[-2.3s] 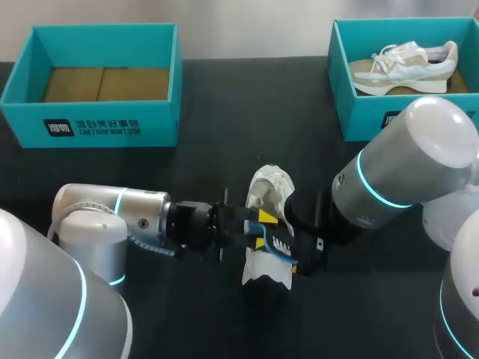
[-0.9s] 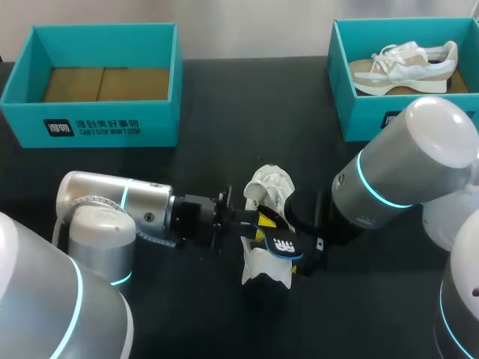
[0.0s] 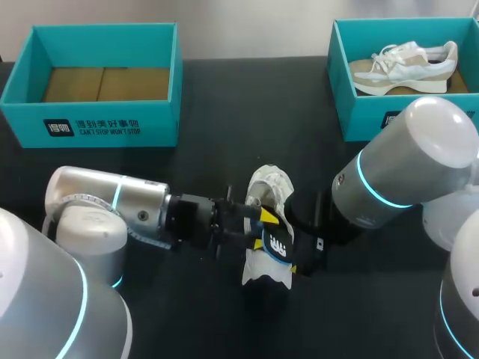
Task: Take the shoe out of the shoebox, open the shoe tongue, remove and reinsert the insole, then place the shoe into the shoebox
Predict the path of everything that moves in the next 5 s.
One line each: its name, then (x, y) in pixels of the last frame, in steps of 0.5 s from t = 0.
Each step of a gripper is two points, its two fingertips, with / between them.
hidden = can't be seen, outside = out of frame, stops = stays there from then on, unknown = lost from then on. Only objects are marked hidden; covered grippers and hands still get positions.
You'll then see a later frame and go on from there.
black insole with blue edge: (275, 233) (275, 232) (276, 226) (276, 223) (274, 222) (274, 220) (274, 219) (274, 220) (273, 220) (270, 220) (269, 223)
robot's left gripper: (277, 228)/(274, 243) (273, 241)/(272, 244) (272, 236)/(271, 238) (277, 226)/(275, 238) (280, 235)/(278, 245) (277, 238)/(277, 241) (286, 230)/(284, 242) (279, 240)/(278, 243) (287, 236)/(286, 239) (278, 223)/(274, 241) (275, 224)/(268, 242)

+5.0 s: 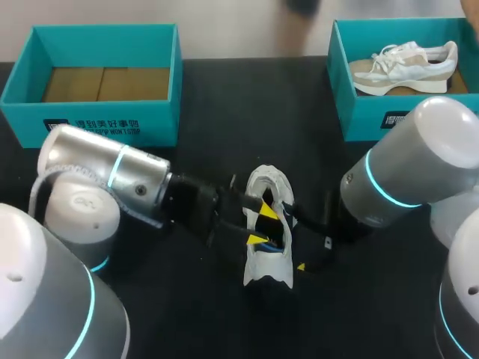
robot's left gripper: (275, 224)/(268, 242) (257, 209)/(246, 224) (246, 191)/(234, 199) (234, 190)/(233, 190) (242, 192)/(241, 192) (251, 207)/(250, 207) (257, 230)/(256, 230) (253, 242)/(252, 241) (254, 250)/(253, 249) (263, 258)/(262, 258) (265, 257)/(264, 256)
robot's right gripper: (302, 272)/(307, 234) (354, 262)/(353, 225) (383, 244)/(380, 205) (391, 242)/(387, 202) stops

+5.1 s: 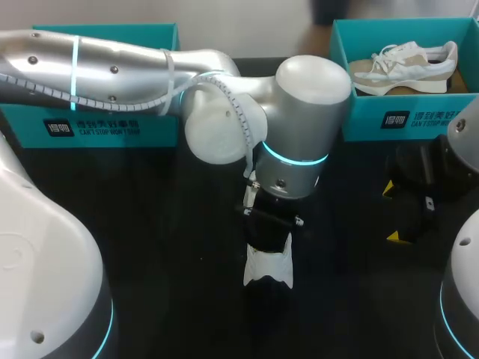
robot's left gripper: (262, 261)/(261, 260) (263, 271)/(262, 270) (267, 260)/(267, 260) (251, 267)/(250, 267) (267, 261)/(267, 261) (273, 243)/(272, 243) (269, 238)/(268, 238) (264, 233)/(264, 233) (269, 233)/(268, 233) (273, 232)/(267, 232) (287, 232)/(251, 229)

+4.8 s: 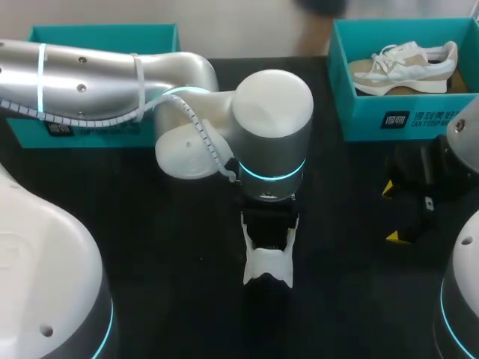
robot's left gripper: (281, 232)/(257, 230) (290, 228)/(249, 225) (290, 236)/(248, 231) (289, 235)/(248, 229) (287, 221)/(246, 218) (289, 194)/(253, 193) (278, 176)/(262, 176) (272, 201)/(264, 201) (268, 219)/(263, 218) (267, 226)/(259, 225) (276, 215)/(256, 215)

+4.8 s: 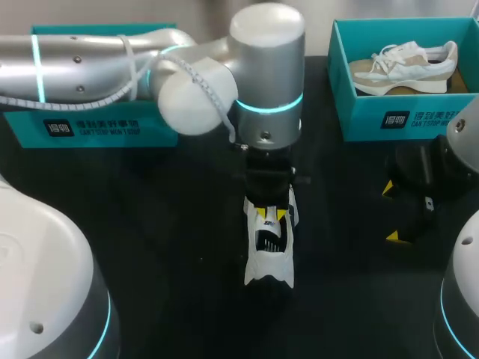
white and black sneaker: (270, 232) (270, 232) (270, 232) (270, 232) (270, 232) (270, 232) (270, 232) (270, 232) (270, 232) (280, 230) (279, 207)
robot's left gripper: (276, 221)/(267, 220) (274, 215)/(234, 221) (277, 213)/(233, 224) (270, 219)/(237, 245) (272, 237)/(260, 272) (268, 247)/(277, 283) (268, 256)/(276, 295) (275, 267)/(278, 298) (275, 272)/(276, 298) (274, 281)/(274, 291) (269, 266)/(269, 274)

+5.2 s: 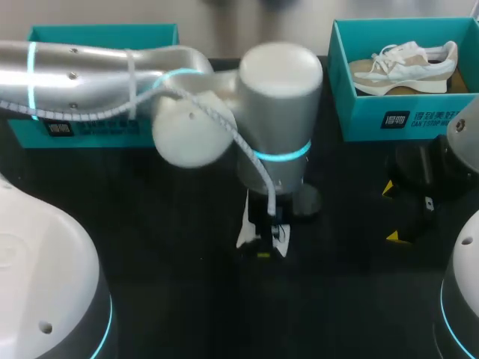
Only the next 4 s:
white and black sneaker: (272, 194) (257, 145) (239, 90) (229, 64) (210, 43) (157, 10) (104, 5) (76, 3) (67, 2)
robot's left gripper: (263, 252)/(263, 259) (247, 201)/(248, 208) (230, 132)/(231, 139) (222, 112)/(223, 118) (208, 78)/(210, 84) (152, 51)/(153, 56) (97, 30)/(98, 35) (65, 29)/(66, 34) (61, 28)/(62, 33)

